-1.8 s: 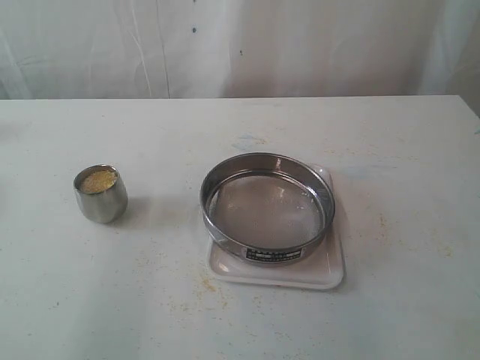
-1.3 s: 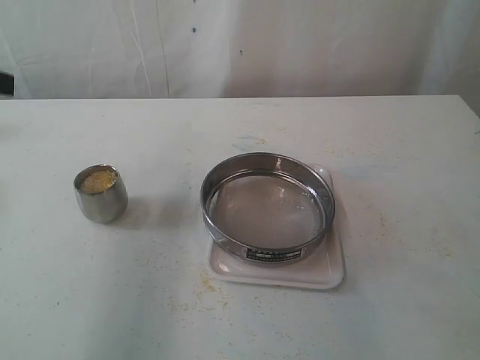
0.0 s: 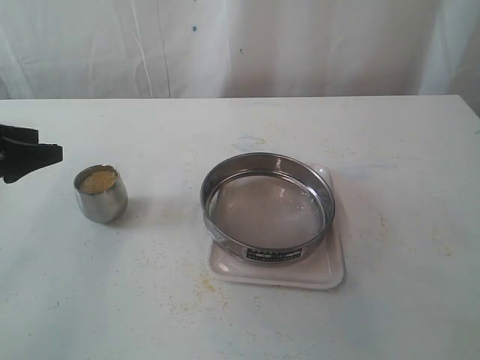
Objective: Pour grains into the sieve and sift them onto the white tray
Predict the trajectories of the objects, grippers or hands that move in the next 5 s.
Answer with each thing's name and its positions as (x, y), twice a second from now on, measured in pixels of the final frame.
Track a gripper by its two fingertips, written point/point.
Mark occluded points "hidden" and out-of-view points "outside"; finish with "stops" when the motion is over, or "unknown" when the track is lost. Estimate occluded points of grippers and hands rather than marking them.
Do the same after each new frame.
small steel cup: (101, 193) (101, 193) (101, 193) (101, 193) (101, 193) (101, 193) (101, 191) (104, 185) (111, 177) (112, 173) (114, 165)
yellow grains: (99, 182) (99, 182) (99, 182) (99, 182) (99, 182) (98, 182) (98, 180) (101, 174) (109, 166) (109, 162) (110, 154)
robot's left gripper: outside/(32, 148) (24, 149)/(51, 167) (52, 147)/(79, 169) (68, 152)/(90, 176) (61, 156)/(87, 182) (66, 171)/(91, 194) (68, 175)/(94, 196) (65, 172)/(94, 191) (79, 167)/(105, 184) (79, 163)/(107, 177) (83, 161)/(111, 172)

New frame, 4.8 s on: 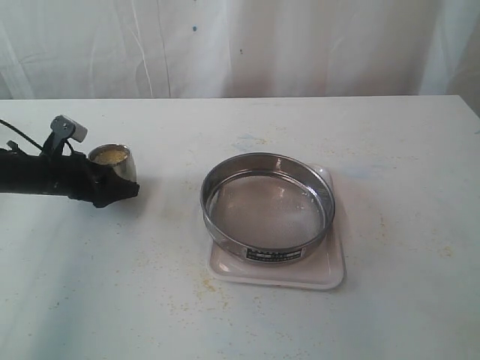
small steel cup: (113, 170) (116, 157) (133, 131) (161, 97) (189, 106) (217, 127) (240, 145) (247, 151) (257, 153) (264, 153) (270, 152)
yellow grains: (109, 159) (112, 146) (129, 120) (156, 85) (187, 98) (219, 122) (245, 146) (259, 161) (270, 210) (268, 218) (267, 224)
robot's left gripper: (81, 166)/(110, 177) (85, 151)/(113, 162) (93, 133)/(118, 145) (117, 75)/(140, 96) (204, 76)/(230, 111) (205, 80)/(236, 117) (191, 73)/(217, 115) (212, 59)/(222, 111) (245, 51)/(235, 103) (265, 36)/(243, 82) (297, 54)/(260, 81)

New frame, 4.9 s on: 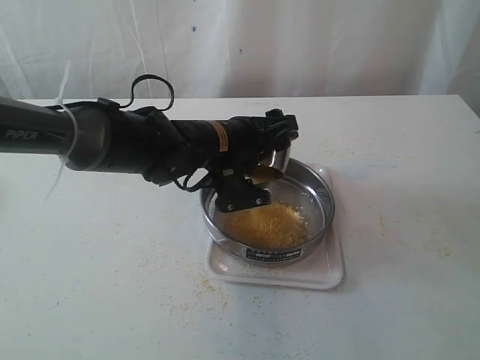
small steel cup: (269, 154) (278, 142) (232, 55) (168, 105) (136, 161) (128, 166) (124, 166) stops
robot's left gripper: (293, 55)/(256, 84) (305, 42)/(268, 69) outside (37, 63)/(89, 75) (121, 116)/(157, 131) (116, 123)/(153, 136) (49, 8)/(112, 31) outside outside stops

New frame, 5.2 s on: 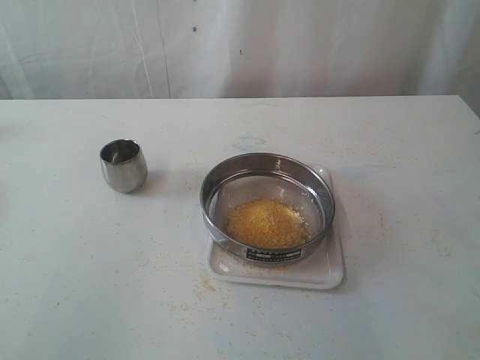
robot's right gripper: outside outside outside outside outside outside outside outside outside (405, 157)/(406, 157) (321, 173)/(342, 171)

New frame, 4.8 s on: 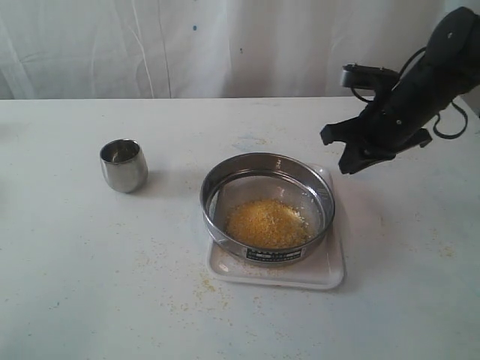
round metal sieve: (268, 209) (268, 209) (268, 209) (268, 209) (273, 199) (278, 195) (274, 192) (272, 202) (271, 195) (274, 197) (276, 199)
yellow grains: (266, 224) (266, 224) (266, 224) (268, 225) (273, 219) (275, 216) (271, 215) (271, 220) (269, 214) stops
robot's right gripper: (344, 168)/(348, 168) (312, 181)/(336, 181) (305, 192)/(329, 192) (318, 202)/(321, 202) (320, 178)/(322, 178) (334, 184)/(337, 183) (328, 191)/(331, 191) (325, 190)/(327, 190) (325, 193)/(327, 193) (328, 188)/(331, 188) (328, 186)/(331, 186)

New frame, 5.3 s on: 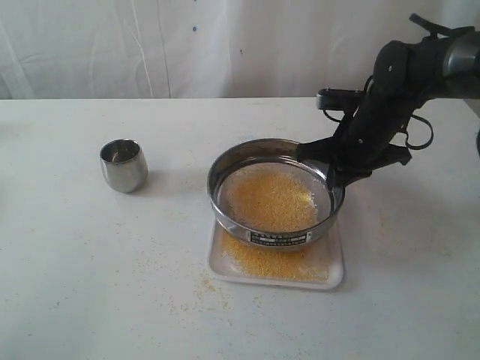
round metal sieve: (276, 194) (270, 195) (268, 202) (271, 202) (275, 210) (274, 213) (273, 211) (272, 209) (274, 208) (271, 200) (266, 205)
robot's right gripper: (330, 187)/(333, 187) (328, 185)/(331, 185) (324, 187)/(326, 187) (324, 183)/(327, 183) (330, 197)/(333, 197) (332, 207)/(335, 207) (329, 208)/(331, 208) (326, 195)/(329, 195) (328, 196)/(331, 196) (323, 192)/(325, 192) (327, 206)/(329, 206)

